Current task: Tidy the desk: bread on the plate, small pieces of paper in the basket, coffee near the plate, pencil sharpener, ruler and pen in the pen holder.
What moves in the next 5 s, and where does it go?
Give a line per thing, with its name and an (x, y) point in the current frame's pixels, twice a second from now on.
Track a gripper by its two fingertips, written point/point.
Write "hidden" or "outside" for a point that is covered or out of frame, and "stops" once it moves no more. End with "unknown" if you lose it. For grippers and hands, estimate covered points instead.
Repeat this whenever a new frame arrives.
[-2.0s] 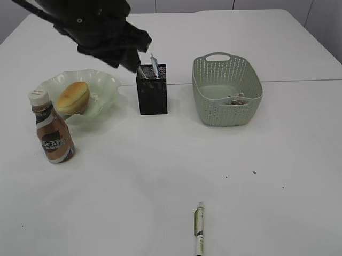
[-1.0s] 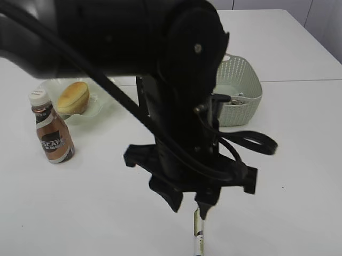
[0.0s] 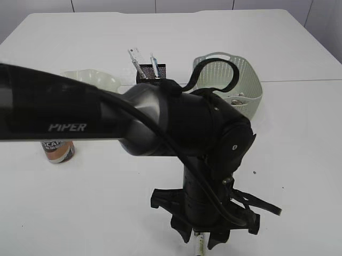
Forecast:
robot's left gripper: (192, 244)/(212, 249) (191, 245)/(210, 250) (194, 244)/(212, 248) (194, 247)/(212, 251) (193, 247)/(210, 251) (195, 249)/(211, 252) (193, 248)/(209, 252) (193, 252)/(209, 255) (194, 255)/outside outside outside

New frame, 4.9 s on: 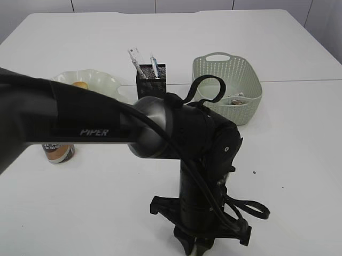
cream and white pen: (197, 239) (180, 221) (167, 175) (155, 101) (144, 49) (138, 15) (149, 24) (152, 34) (153, 41) (151, 46) (155, 63)
robot's left gripper: outside (182, 234)/(186, 236) (167, 181)/(171, 182) (158, 96)/(162, 97) (145, 49)/(148, 49) (141, 13)/(144, 13) (152, 25)/(155, 25) (157, 37)/(159, 38) (156, 49)/(158, 49) (154, 53)/(157, 53) (152, 54)/(158, 54)

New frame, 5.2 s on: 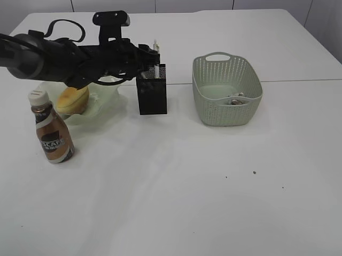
robot's left gripper: (148, 56)/(160, 56) (142, 48)/(154, 48) (140, 52)/(150, 53) (143, 83)/(151, 84) (147, 98)/(156, 100) (107, 70)/(124, 76) (41, 17)/(62, 20) outside outside stops

